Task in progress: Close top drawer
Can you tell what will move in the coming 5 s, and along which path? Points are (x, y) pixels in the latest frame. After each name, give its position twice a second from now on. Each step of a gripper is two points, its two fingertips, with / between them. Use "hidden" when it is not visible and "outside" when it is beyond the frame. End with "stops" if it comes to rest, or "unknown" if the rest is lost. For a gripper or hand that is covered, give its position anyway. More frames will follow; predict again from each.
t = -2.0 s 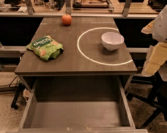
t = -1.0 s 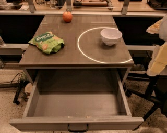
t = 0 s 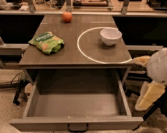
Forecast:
grey top drawer: (77, 101) (77, 101) (77, 101) (77, 101) (77, 101) (77, 101) (77, 101) (77, 98) (77, 91) (77, 91) (77, 89)
white gripper with yellow fingers: (133, 60)/(137, 109) (125, 67)/(131, 115) (117, 74)/(120, 121) (108, 82)/(109, 126) (102, 88)/(103, 130) (99, 90)/(100, 131) (96, 93)/(96, 127) (94, 97)/(93, 119) (92, 96)/(91, 105) (89, 96)/(88, 102) (86, 91)/(85, 102)

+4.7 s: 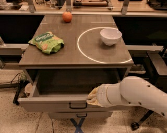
white gripper with yellow fingers: (88, 97)/(87, 101) (85, 89)/(84, 102) (87, 81)/(85, 108) (92, 77)/(89, 116) (96, 81)/(93, 121) (96, 80)/(93, 119) (95, 78)/(92, 115) (92, 77)/(90, 110) (90, 77)/(88, 103) (89, 81)/(88, 98) (90, 77)/(88, 98)

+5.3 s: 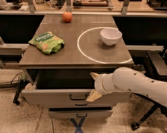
grey top drawer: (77, 87) (77, 85) (77, 84) (77, 83) (77, 84) (77, 84) stops
white gripper with yellow fingers: (91, 73)/(87, 100) (89, 76)/(86, 95) (87, 79)/(85, 90) (87, 81)/(87, 87) (93, 84)/(92, 88) (95, 83)/(94, 101) (97, 83)/(96, 113) (100, 83)/(98, 120) (103, 86)/(100, 119) (101, 100)/(100, 111) (97, 106)/(97, 110)

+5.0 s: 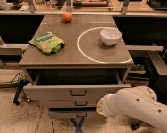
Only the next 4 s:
grey top drawer: (77, 85) (77, 85) (77, 85) (77, 84) (77, 82) stops
white gripper with yellow fingers: (97, 106)/(97, 110) (95, 105)/(94, 108) (95, 102)/(95, 105) (95, 99)/(95, 101) (94, 93)/(93, 96) (93, 91)/(92, 93) (92, 89)/(91, 91) (95, 91)/(94, 93) (102, 97)/(102, 99)

